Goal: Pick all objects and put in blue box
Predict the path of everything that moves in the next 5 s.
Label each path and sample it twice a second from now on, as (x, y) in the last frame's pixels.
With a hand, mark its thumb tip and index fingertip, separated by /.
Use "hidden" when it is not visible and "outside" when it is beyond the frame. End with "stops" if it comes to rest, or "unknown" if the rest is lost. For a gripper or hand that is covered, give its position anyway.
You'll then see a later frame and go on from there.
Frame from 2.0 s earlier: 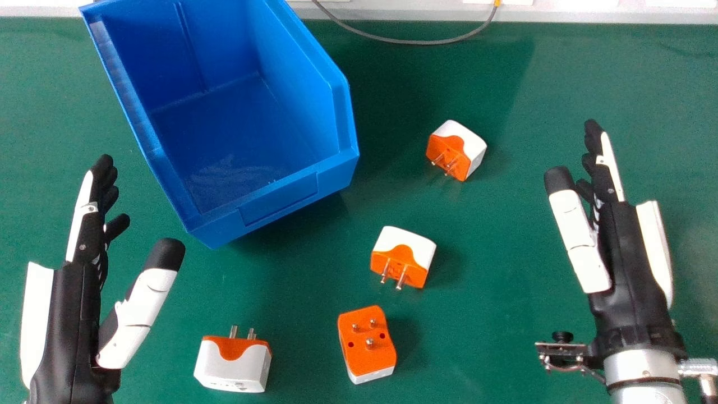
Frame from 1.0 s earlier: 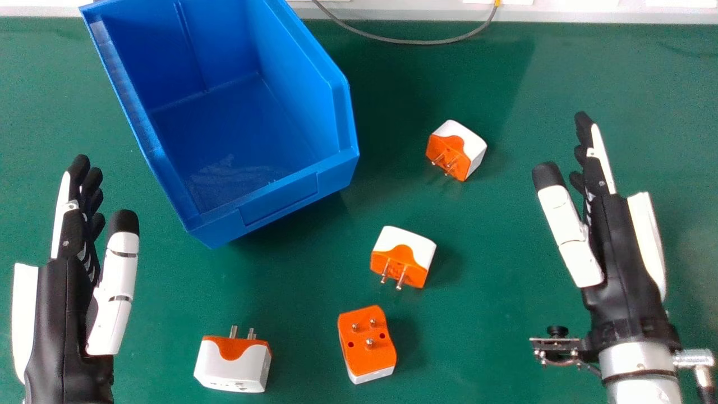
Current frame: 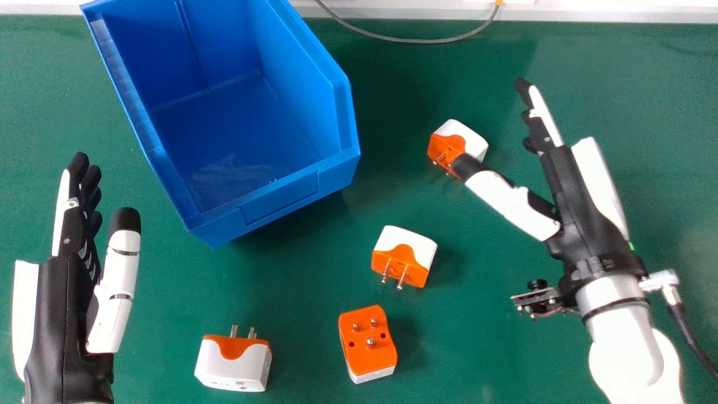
left robot hand: (127, 212)/(81, 157) (125, 215)/(77, 159) (122, 210)/(70, 153) (113, 204)/(59, 147) (114, 206)/(60, 149) (114, 208)/(60, 150) (113, 210)/(59, 153) (112, 213)/(60, 156) (112, 216)/(61, 159) (111, 219)/(61, 161) (111, 223)/(62, 164)
right robot hand: (458, 160)/(519, 82) (425, 186)/(481, 92) (421, 184)/(477, 84) (414, 183)/(469, 85) (420, 179)/(474, 87) (426, 184)/(478, 94) (428, 191)/(480, 102) (427, 194)/(479, 107) (429, 191)/(479, 111) (430, 188)/(479, 114) (428, 183)/(478, 115)

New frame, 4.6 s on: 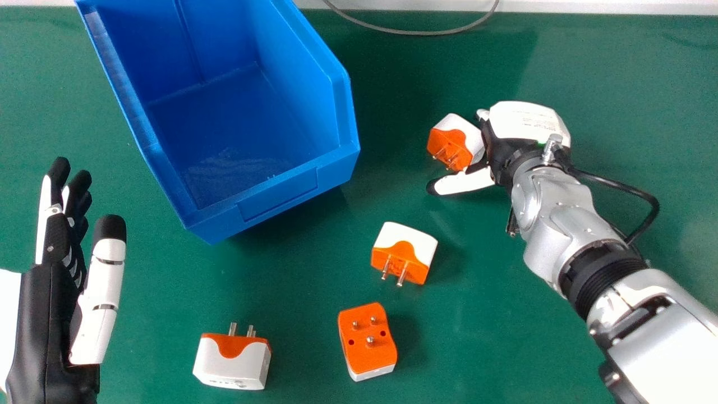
white and orange plug adapter: (457, 145) (457, 145) (457, 145) (457, 145) (457, 144) (458, 145) (462, 155) (465, 158) (468, 154) (468, 132) (466, 128)
left robot hand: (111, 220)/(62, 162) (111, 223)/(63, 165) (111, 227)/(63, 168) (112, 230)/(63, 171) (113, 233)/(61, 174) (113, 234)/(59, 176) (112, 235)/(55, 178) (113, 237)/(55, 181) (112, 232)/(55, 175) stops
right robot hand: (431, 187)/(479, 114) (427, 182)/(477, 115) (423, 176)/(476, 115) (424, 172)/(475, 115) (430, 167)/(478, 112) (437, 165)/(479, 110) (456, 191)/(476, 125) (462, 195)/(478, 129) (463, 191)/(481, 124) (463, 172)/(480, 105) (463, 169)/(476, 102)

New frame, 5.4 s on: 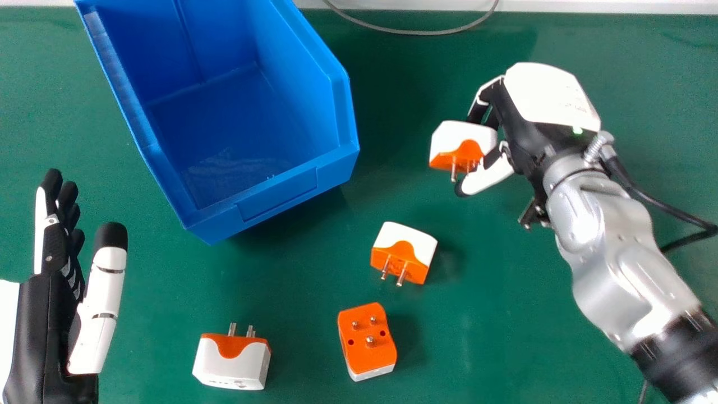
white and orange plug adapter: (463, 147) (417, 183) (364, 183) (319, 167) (284, 143) (248, 118) (245, 108) (251, 101) (257, 98) (269, 104) (265, 100)
blue plastic bin: (222, 111) (222, 111) (222, 111) (222, 111) (222, 111) (222, 111) (227, 110) (232, 108) (239, 107) (249, 108) (249, 108)
left robot hand: (113, 227)/(54, 173) (114, 224)/(57, 171) (116, 221)/(60, 167) (119, 219)/(63, 165) (121, 218)/(68, 162) (124, 217)/(72, 159) (128, 217)/(77, 159) (132, 218)/(81, 161) (136, 219)/(85, 162) stops
right robot hand: (460, 191)/(471, 119) (421, 230)/(421, 155) (371, 234)/(361, 153) (331, 219)/(315, 135) (297, 194)/(280, 110) (263, 169)/(246, 86) (260, 157)/(245, 76) (266, 149)/(253, 71) (271, 145)/(261, 68) (284, 149)/(275, 75) (274, 147)/(269, 71)

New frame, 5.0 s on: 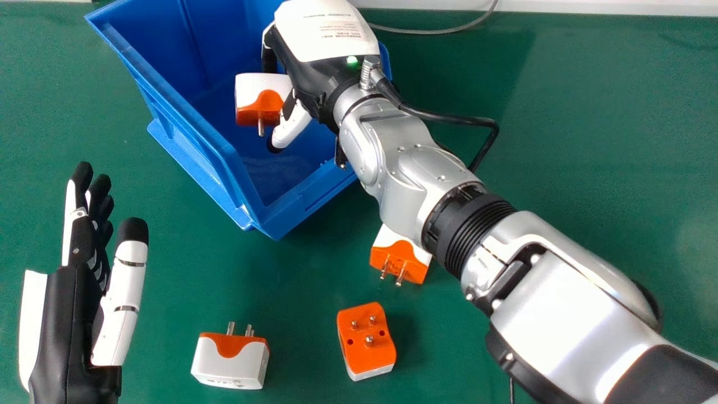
white and orange plug adapter: (265, 100) (265, 101) (258, 105) (258, 107) (257, 108) (257, 110) stops
left robot hand: (135, 222)/(84, 166) (135, 219)/(85, 163) (135, 216)/(86, 159) (137, 219)/(87, 161) (140, 222)/(94, 163) (141, 222)/(97, 162) (141, 223)/(98, 163) (142, 222)/(98, 160) (141, 227)/(94, 165) stops
right robot hand: (274, 147)/(269, 71) (244, 141)/(252, 33) (226, 133)/(239, 14) (239, 123)/(225, 2) (280, 127)/(246, 0) (336, 177)/(301, 20) (389, 232)/(398, 59) (383, 248)/(466, 74) (381, 265)/(472, 101) (377, 270)/(452, 128) (375, 278)/(435, 154)

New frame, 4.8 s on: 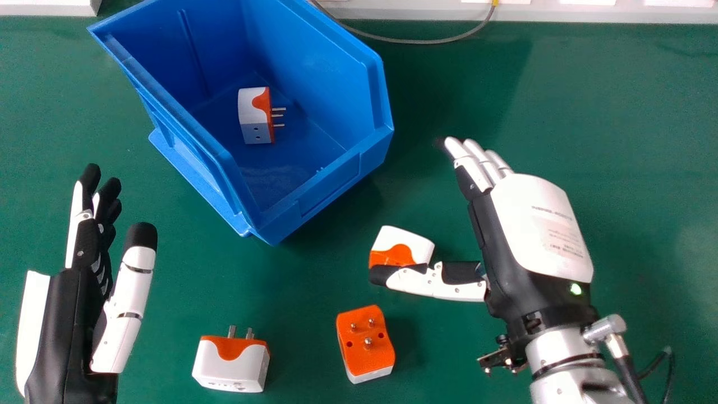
white and orange plug adapter: (402, 256) (402, 256) (402, 256) (402, 256) (402, 256) (402, 256) (402, 253) (401, 244) (401, 237) (401, 233) (396, 232)
left robot hand: (144, 227)/(93, 167) (141, 223)/(90, 164) (138, 220)/(86, 162) (138, 217)/(91, 158) (138, 215)/(94, 156) (138, 216)/(93, 159) (144, 217)/(98, 162) (145, 215)/(99, 160) (144, 211)/(98, 156) (142, 209)/(95, 155) (139, 207)/(93, 151)
right robot hand: (374, 274)/(440, 144) (376, 285)/(427, 170) (379, 296)/(415, 196) (382, 292)/(417, 199) (384, 289)/(417, 202) (382, 292)/(412, 206) (381, 290)/(408, 206) (382, 285)/(406, 203) (382, 278)/(405, 199) (384, 275)/(404, 200) (384, 276)/(395, 200)

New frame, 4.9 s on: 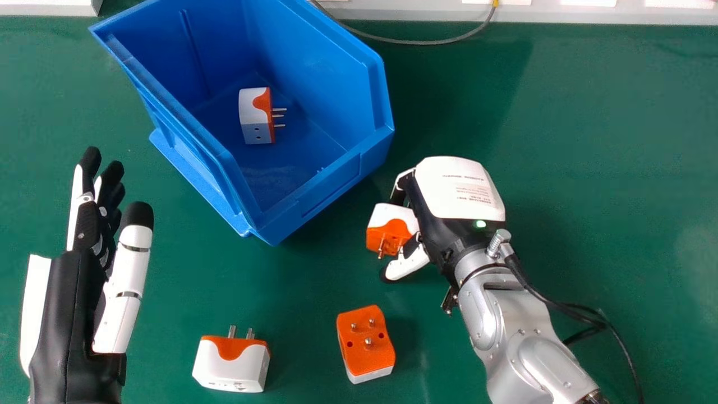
right robot hand: (384, 276)/(395, 200) (386, 277)/(397, 200) (388, 277)/(400, 201) (389, 278)/(402, 201) (390, 278)/(404, 202) (390, 278)/(406, 202) (390, 278)/(406, 202) (390, 278)/(406, 202) (390, 278)/(406, 202) (381, 268)/(412, 201) (369, 236)/(423, 203)

